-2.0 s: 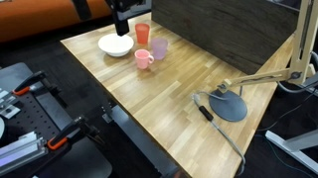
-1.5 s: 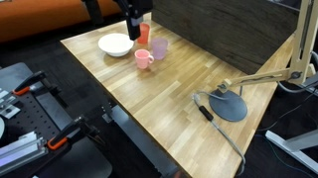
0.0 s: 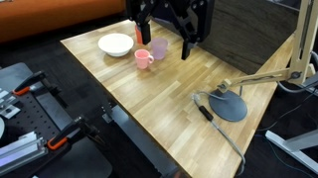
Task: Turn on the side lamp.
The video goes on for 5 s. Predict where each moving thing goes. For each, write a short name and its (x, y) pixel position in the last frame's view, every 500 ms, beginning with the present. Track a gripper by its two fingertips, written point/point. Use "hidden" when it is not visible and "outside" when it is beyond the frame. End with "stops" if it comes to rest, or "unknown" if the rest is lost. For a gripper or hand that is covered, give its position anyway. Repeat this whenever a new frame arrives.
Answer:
black two-finger gripper: (146, 44)/(184, 59) (152, 48)/(193, 65) (167, 57)/(211, 80) (175, 62)/(221, 88) (186, 66)/(231, 91) (204, 74)/(246, 97) (204, 75)/(245, 98) (204, 76)/(241, 98) (212, 90)/(231, 102) (216, 99)/(221, 103) (215, 103)/(217, 105)

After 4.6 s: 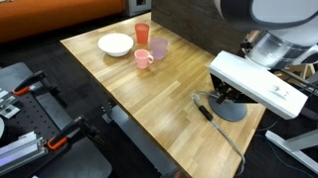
black two-finger gripper: (217, 101)/(220, 103) (214, 104)/(217, 106) (210, 105)/(212, 107) (207, 106)/(209, 108) (206, 108)/(209, 110) (205, 109)/(207, 111) (205, 109)/(208, 111) (205, 109)/(207, 111) (204, 107)/(206, 109) (204, 100)/(207, 102) (205, 93)/(208, 96)

